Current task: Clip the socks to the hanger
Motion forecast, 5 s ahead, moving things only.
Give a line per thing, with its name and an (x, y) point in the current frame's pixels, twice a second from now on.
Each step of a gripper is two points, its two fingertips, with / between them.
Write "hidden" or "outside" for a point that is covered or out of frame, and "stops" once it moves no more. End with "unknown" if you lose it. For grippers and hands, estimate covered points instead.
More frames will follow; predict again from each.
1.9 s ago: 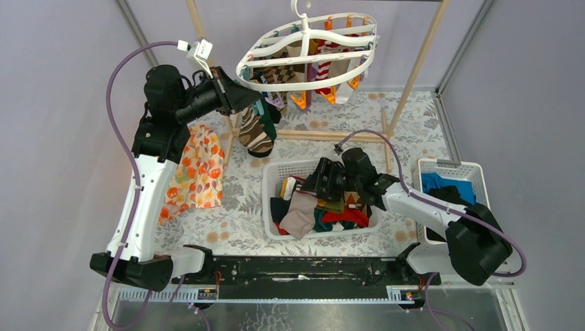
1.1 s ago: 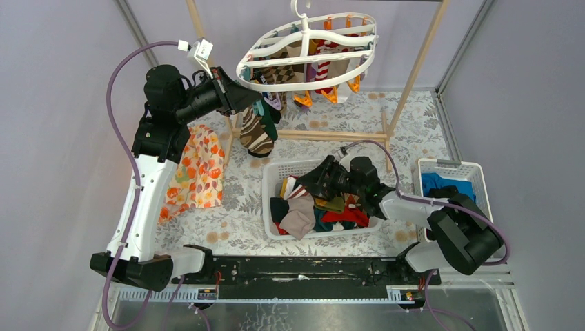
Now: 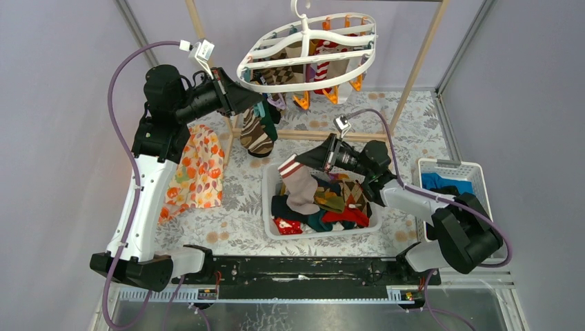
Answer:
beige sock with red-striped cuff: (298, 185) (289, 163) (281, 165) (292, 189) (298, 201) (298, 201) (298, 203) (297, 205) stops
robot's right gripper: (295, 158)/(295, 158) (287, 138)/(287, 138) (277, 138)/(277, 138) (305, 195)/(305, 195) (306, 206)/(311, 202) (305, 213)/(313, 207) (291, 214)/(303, 206) (287, 213)/(300, 203) (305, 222)/(315, 210) (309, 234)/(314, 218) (308, 239)/(311, 227)

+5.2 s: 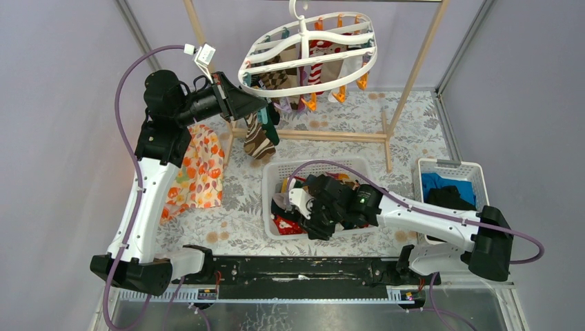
beige sock with red-striped cuff: (293, 206) (293, 206) (290, 210) (285, 220) (294, 239) (301, 223) (300, 222) (299, 220) (287, 204) (275, 182) (266, 167)
robot's right gripper: (310, 239)/(312, 230) (311, 229)/(311, 229) (286, 217)/(286, 217) (283, 219)/(283, 219) (297, 199)/(297, 199) (303, 198)/(308, 197) (296, 196)/(302, 195) (297, 188)/(297, 188) (278, 153)/(278, 153) (273, 143)/(273, 143) (268, 133)/(268, 133)

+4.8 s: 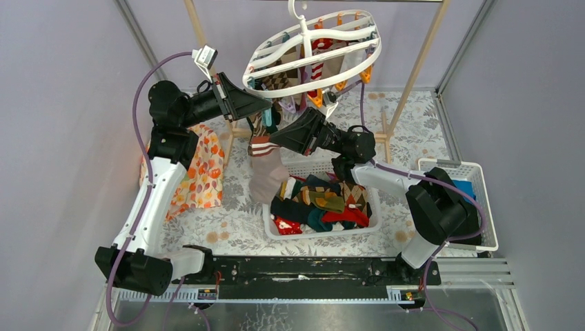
beige sock with red-striped cuff: (266, 169) (265, 163) (266, 154) (267, 155) (272, 153) (271, 149) (267, 147) (266, 146) (265, 146) (264, 144) (292, 128)
robot's left gripper: (272, 103)/(272, 103) (272, 103)/(272, 103) (272, 103)/(272, 103) (272, 103)/(272, 103) (271, 103)/(272, 103) (264, 108)/(271, 112) (267, 128)/(267, 128) (264, 129)/(264, 129) (263, 128)/(263, 129) (260, 125)/(260, 125) (245, 116)/(261, 122)
robot's right gripper: (269, 138)/(269, 138) (268, 128)/(268, 128) (270, 121)/(270, 121) (272, 118)/(272, 118) (272, 115)/(272, 115) (272, 114)/(272, 114) (277, 121)/(274, 114) (300, 115)/(296, 102) (290, 101)/(284, 92) (292, 103)/(290, 101) (274, 107)/(275, 104)

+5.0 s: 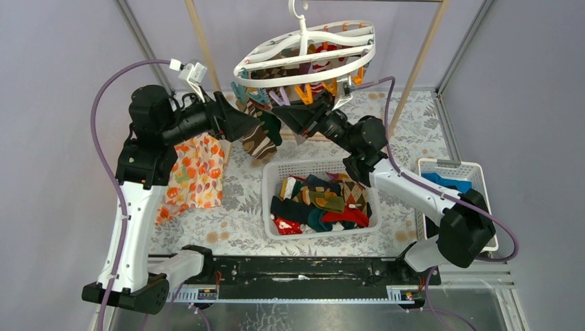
beige sock with red-striped cuff: (294, 126) (237, 144) (267, 133) (246, 137) (249, 128) (246, 138) (255, 130) (248, 136) (257, 133) (248, 136) (259, 136)
green sock with white and yellow cuff: (298, 189) (298, 189) (298, 189) (298, 189) (298, 189) (298, 189) (298, 189) (296, 190) (297, 179) (306, 176) (325, 170)
robot's left gripper: (244, 114)/(261, 120) (248, 100)/(264, 103) (254, 95)/(266, 93) (259, 94)/(266, 92) (261, 92)/(262, 92) stops
robot's right gripper: (273, 108)/(274, 105) (258, 110)/(261, 107) (253, 109)/(256, 107) (250, 108)/(253, 106) (248, 124)/(270, 109) (291, 153)/(314, 145) (297, 182)/(311, 179) (286, 182)/(289, 181) (291, 165)/(291, 165) (304, 157)/(304, 157) (316, 148)/(316, 148)

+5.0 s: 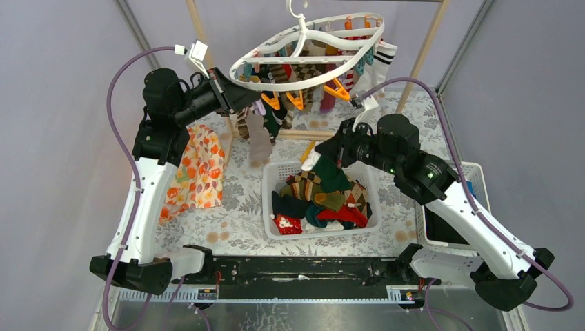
beige sock with red-striped cuff: (259, 136) (245, 135) (254, 134) (249, 134) (253, 136) (258, 138) stops
green sock with white and yellow cuff: (325, 170) (323, 210) (323, 213) (323, 209) (309, 178) (294, 149) (280, 141) stops
olive striped sock: (315, 195) (303, 193) (302, 193) (302, 193) (315, 195) stops
robot's right gripper: (316, 148)/(316, 148) (313, 199)/(313, 199) (303, 197)/(308, 197) (303, 196)/(303, 196) (297, 162)/(297, 162) (290, 126)/(290, 126) (279, 117)/(279, 117) (278, 117)/(278, 117) (280, 117)/(280, 117) stops

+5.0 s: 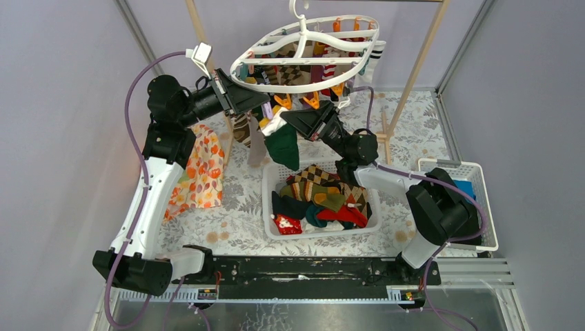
green sock with white and yellow cuff: (280, 138) (276, 136) (272, 134) (272, 133) (268, 132) (265, 131) (264, 130) (263, 129) (263, 127) (257, 127) (253, 118)
robot's left gripper: (270, 97)/(270, 97) (270, 97)/(270, 96) (267, 100)/(271, 98) (264, 113)/(269, 112) (266, 112)/(267, 112) (264, 111)/(265, 111) (263, 110)/(264, 110) (261, 109)/(262, 109) (251, 105)/(261, 104) (247, 102)/(259, 102) (254, 98)/(263, 94)
robot's right gripper: (280, 113)/(280, 113) (276, 107)/(276, 107) (274, 106)/(274, 106) (273, 105)/(273, 105) (280, 116)/(274, 114) (293, 114)/(292, 107) (290, 108)/(288, 101) (287, 102)/(286, 99) (278, 103)/(279, 101) (266, 107)/(268, 105) (259, 107)/(261, 106)

